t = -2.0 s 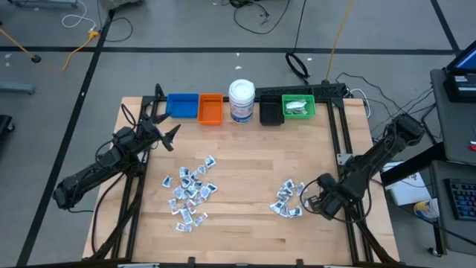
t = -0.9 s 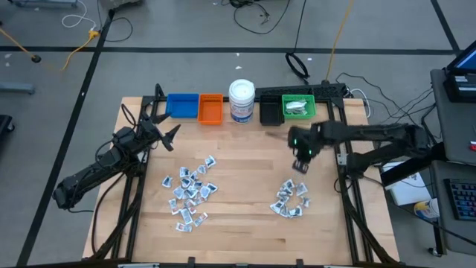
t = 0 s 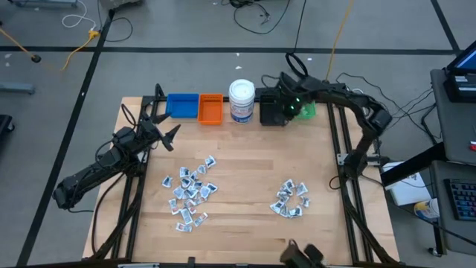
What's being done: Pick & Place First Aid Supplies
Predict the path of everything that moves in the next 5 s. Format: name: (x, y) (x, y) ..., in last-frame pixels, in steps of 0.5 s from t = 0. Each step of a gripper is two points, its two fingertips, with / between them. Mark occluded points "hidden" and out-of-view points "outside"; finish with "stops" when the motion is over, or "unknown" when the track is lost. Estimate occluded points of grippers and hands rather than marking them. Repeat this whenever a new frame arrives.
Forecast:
small white packet: (300, 188) (300, 188) (300, 188) (300, 188) (300, 188) (300, 188) (300, 188) hidden hidden (298, 176) (288, 147)
robot's right gripper: (284, 117)/(284, 117) (275, 108)/(275, 107) (274, 111)/(279, 106) (281, 127)/(287, 123) (292, 153)/(299, 149) (299, 171)/(306, 167) (298, 184)/(304, 180) (297, 189)/(303, 185) (299, 187)/(299, 187) (302, 170)/(302, 170) (292, 143)/(292, 143)

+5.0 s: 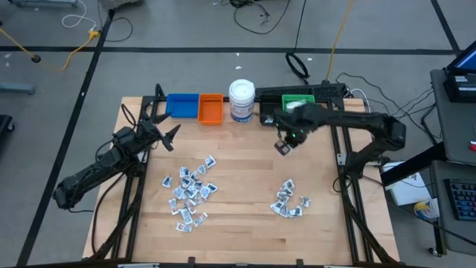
small white packet: (288, 147) (280, 122) (274, 107) (267, 109) stops
robot's right gripper: (292, 143)/(292, 143) (280, 115)/(280, 115) (274, 100)/(275, 100) (272, 103)/(277, 100) (278, 118)/(284, 115) (290, 158)/(296, 155) (300, 186)/(306, 184) (301, 197)/(307, 195) (302, 199)/(305, 197) (304, 194)/(304, 194) (300, 173)/(300, 173)

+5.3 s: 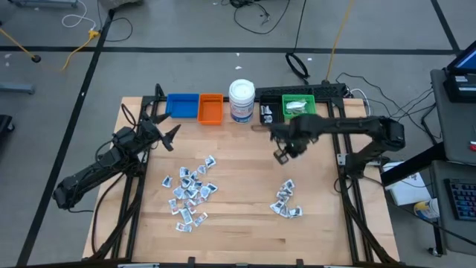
small white packet: (297, 156) (284, 128) (276, 114) (275, 113) (276, 113) hidden (276, 113) (276, 113) (276, 113) (276, 113) hidden
robot's right gripper: (293, 153)/(293, 153) (280, 125)/(280, 125) (274, 109)/(274, 109) (271, 109)/(276, 106) (271, 118)/(276, 114) (273, 139)/(279, 136) (285, 165)/(290, 161) (285, 180)/(290, 176) (289, 184)/(294, 181) (290, 179)/(291, 179) (289, 168)/(289, 168)

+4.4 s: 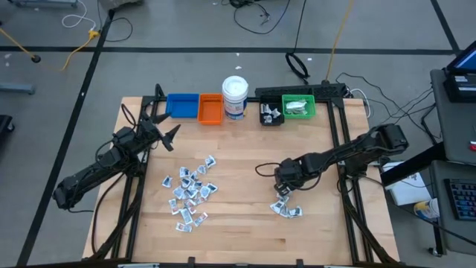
small white packet: hidden hidden hidden (282, 142) (277, 131) (272, 119) (269, 112) stops
robot's right gripper: (290, 181)/(290, 181) (290, 171)/(290, 171) (286, 158)/(286, 158) (285, 130)/(285, 130) (275, 111)/(275, 111) (272, 105)/(273, 105) (274, 110)/(281, 107) (278, 129)/(284, 126) (281, 163)/(288, 159) (279, 181)/(285, 177) (277, 187)/(284, 183)

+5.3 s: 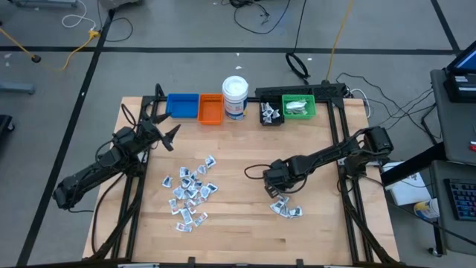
small white packet: hidden hidden (276, 149) (273, 122) (271, 112) (267, 115) stops
robot's right gripper: (279, 186)/(282, 184) (281, 175)/(282, 174) (275, 145)/(276, 144) (271, 117)/(271, 116) (269, 106)/(270, 106) (268, 110)/(274, 106) (280, 132)/(283, 126) (291, 171)/(290, 162) (294, 197)/(292, 188) (296, 212)/(293, 203) (296, 212)/(294, 204)

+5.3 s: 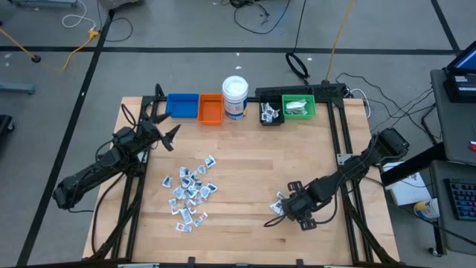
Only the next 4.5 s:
robot's right gripper: (294, 215)/(292, 208) (290, 214)/(290, 214) (297, 204)/(297, 204) (292, 189)/(292, 189) (285, 151)/(285, 151) (284, 124)/(284, 124) (273, 105)/(273, 105) (275, 114)/(278, 108) (282, 133)/(286, 128) (285, 158)/(291, 153)

